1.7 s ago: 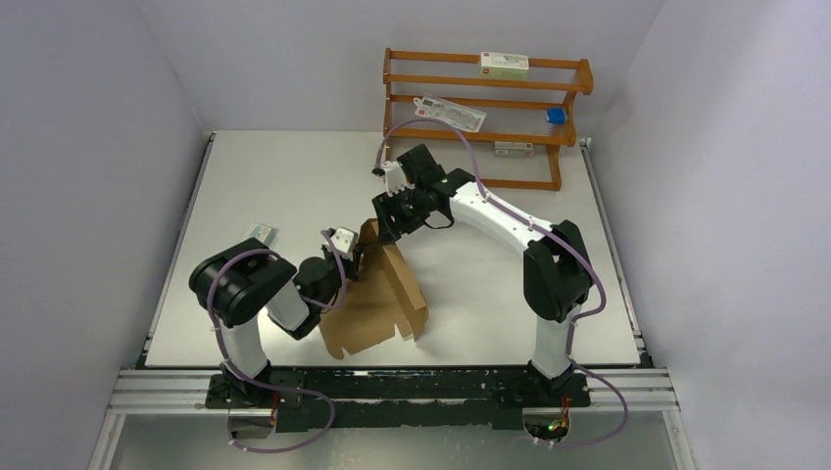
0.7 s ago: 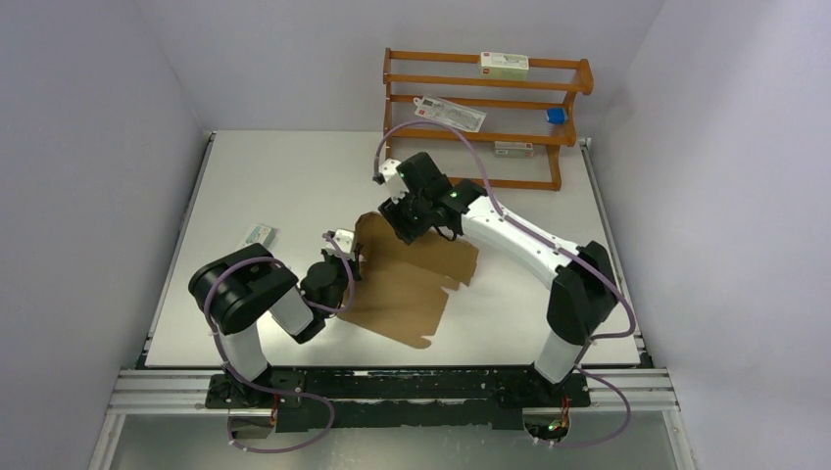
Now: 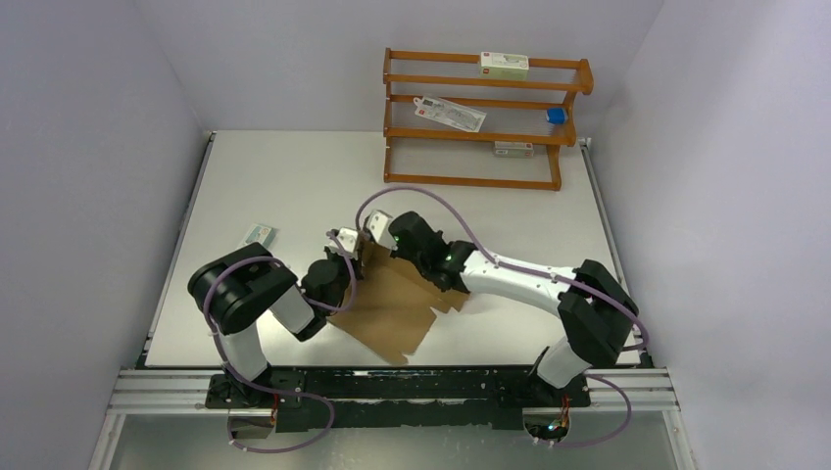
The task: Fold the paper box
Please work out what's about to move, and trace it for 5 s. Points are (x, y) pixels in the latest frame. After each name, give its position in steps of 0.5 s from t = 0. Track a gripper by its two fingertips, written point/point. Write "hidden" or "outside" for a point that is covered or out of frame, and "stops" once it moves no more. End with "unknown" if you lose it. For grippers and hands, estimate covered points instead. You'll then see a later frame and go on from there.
brown cardboard box: (395, 293) (404, 290) (413, 287) (418, 285) (419, 283) (420, 283) (420, 286) (418, 287) (413, 286) (407, 284) (402, 282)
robot's left gripper: (364, 241)/(364, 241) (371, 234)/(372, 234) (376, 255)/(380, 257) (340, 216)/(351, 221) (351, 223)/(360, 225) (361, 237)/(367, 240) (368, 249)/(373, 253) (373, 246)/(380, 251) (381, 245)/(387, 250) (382, 238)/(386, 240) (381, 234)/(385, 235)
robot's right gripper: (421, 235)/(421, 235) (421, 218)/(421, 218) (422, 223)/(422, 223) (425, 233)/(425, 233) (421, 231)/(421, 231) (421, 232)/(421, 232) (420, 237)/(420, 236) (420, 239)/(420, 239) (419, 240)/(419, 239) (414, 240)/(414, 240) (408, 240)/(408, 240)

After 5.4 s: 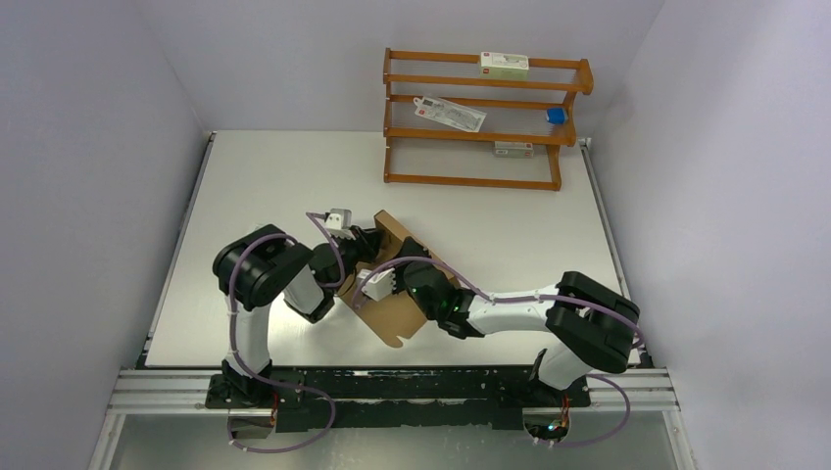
robot's left gripper: (382, 231)/(386, 231) (371, 232)/(375, 232) (358, 236)/(361, 235) (361, 240)/(364, 240) (369, 242)/(371, 243) (370, 242)/(372, 242) (372, 243)/(374, 243) (375, 237)/(378, 237) (377, 234)/(384, 235) (377, 235)/(378, 235) (372, 240)/(373, 240)
robot's right gripper: (404, 241)/(404, 241) (395, 244)/(395, 243) (387, 243)/(387, 243) (387, 246)/(390, 232) (384, 238)/(395, 215) (377, 205)/(395, 187) (374, 228)/(389, 220) (376, 233)/(387, 229) (378, 234)/(387, 231) stops

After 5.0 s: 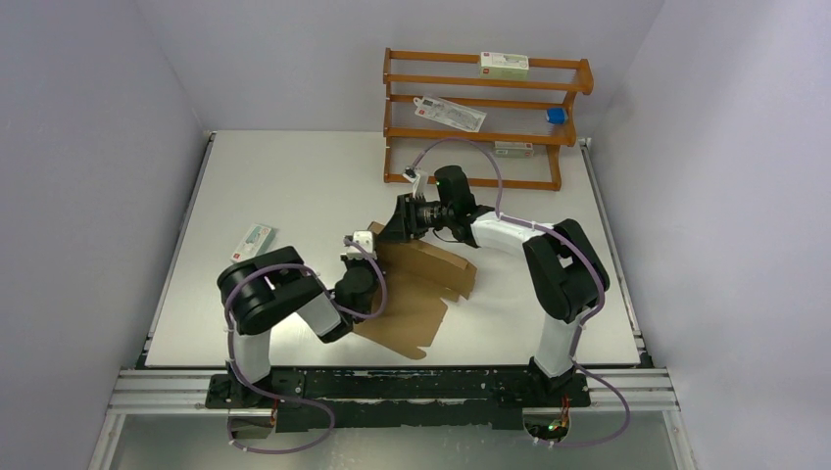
brown cardboard box: (405, 288) (401, 291) (393, 296) (388, 295) (388, 295) (388, 295) (388, 295) (383, 293) (376, 287) (369, 281) (362, 275)
robot's left gripper: (372, 240)/(373, 240) (366, 241)/(369, 241) (348, 249)/(362, 248) (341, 251)/(369, 253) (333, 247)/(363, 250) (336, 242)/(365, 246) (332, 232)/(361, 229) (354, 235)/(378, 234) (353, 233)/(375, 234) (343, 239)/(370, 242) (370, 271)/(399, 283)
robot's right gripper: (378, 239)/(385, 236) (377, 239)/(385, 236) (376, 245)/(384, 243) (380, 245)/(389, 241) (388, 227)/(402, 219) (433, 248)/(453, 240) (449, 277)/(467, 272) (444, 283)/(458, 279) (429, 266)/(441, 262) (420, 249)/(428, 245) (419, 248)/(422, 246)

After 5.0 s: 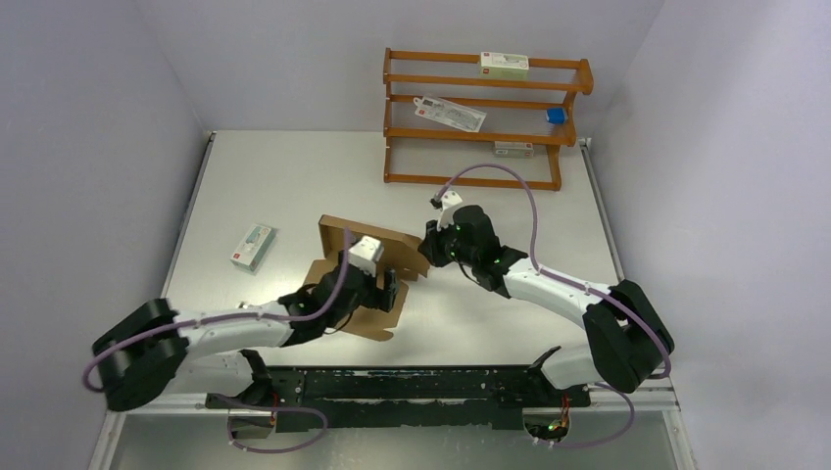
brown cardboard box: (362, 275) (358, 273) (356, 269) (351, 258) (351, 258) (346, 257) (341, 256) stops
robot's left gripper: (371, 271)/(400, 284) (396, 265)/(425, 283) (389, 267)/(413, 279) (384, 267)/(391, 269) (384, 268)/(408, 279) (381, 264)/(402, 272) (379, 257)/(392, 261) (363, 262)/(385, 269) (370, 263)/(393, 271) (369, 267)/(393, 277) (374, 263)/(400, 276)
robot's right gripper: (419, 248)/(422, 246) (416, 252)/(418, 251) (419, 252)/(421, 251) (417, 254)/(419, 253) (416, 256)/(418, 254) (416, 256)/(418, 255) (417, 259)/(419, 257) (405, 268)/(416, 258) (399, 258)/(406, 252) stops

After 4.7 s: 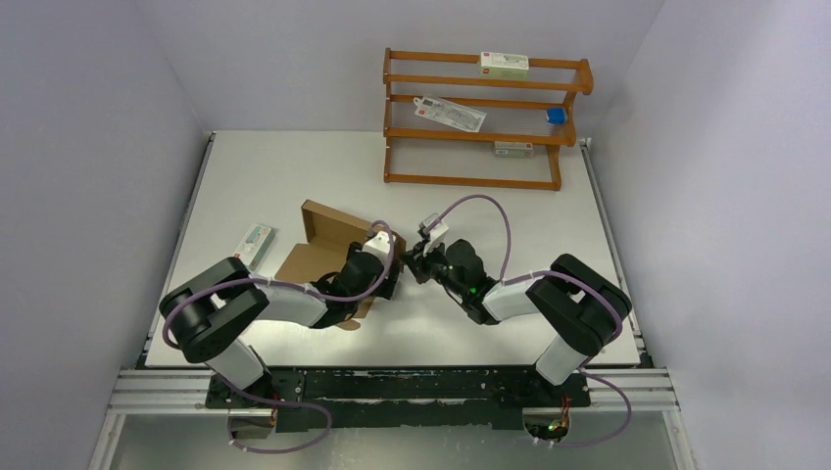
robot's left gripper: (369, 263)/(395, 275) (372, 262)/(391, 270) (374, 255)/(382, 258) (366, 256)/(375, 258) (363, 256)/(384, 260) (361, 242)/(386, 241) (357, 242)/(372, 241) (356, 233)/(366, 233) (344, 239)/(369, 242) (350, 277)/(377, 285) (355, 273)/(382, 282)

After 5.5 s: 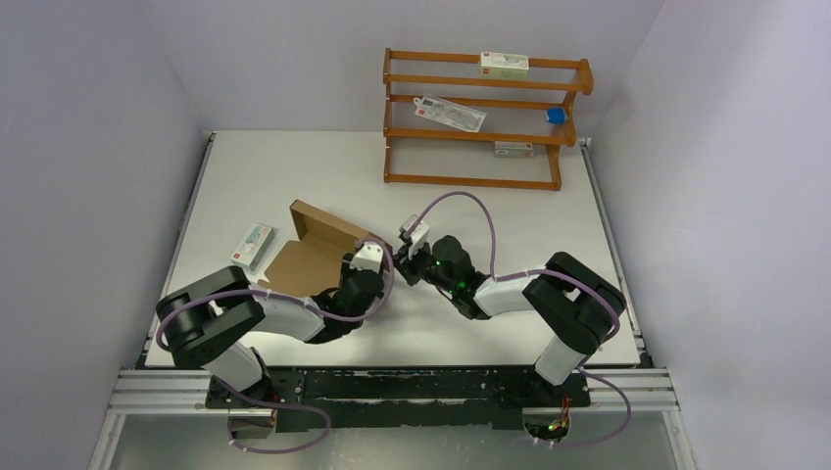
brown cardboard box: (325, 261) (323, 262) (321, 261) (321, 260) (318, 258) (314, 258) stops
robot's left gripper: (357, 262)/(373, 266) (352, 258)/(363, 259) (358, 263)/(366, 263) (358, 263)/(364, 264) (359, 263)/(364, 263) (364, 262)/(367, 262) (357, 266)/(362, 267) (341, 264)/(350, 264) (332, 274)/(334, 274) (341, 275)/(342, 274) (346, 273)/(347, 273)
robot's right gripper: (388, 259)/(389, 259) (387, 261)/(387, 261) (383, 269)/(386, 265) (396, 249)/(403, 239) (383, 258)/(386, 253) (367, 266)/(370, 260) (364, 263)/(369, 256) (362, 264)/(366, 256) (362, 270)/(366, 261) stops

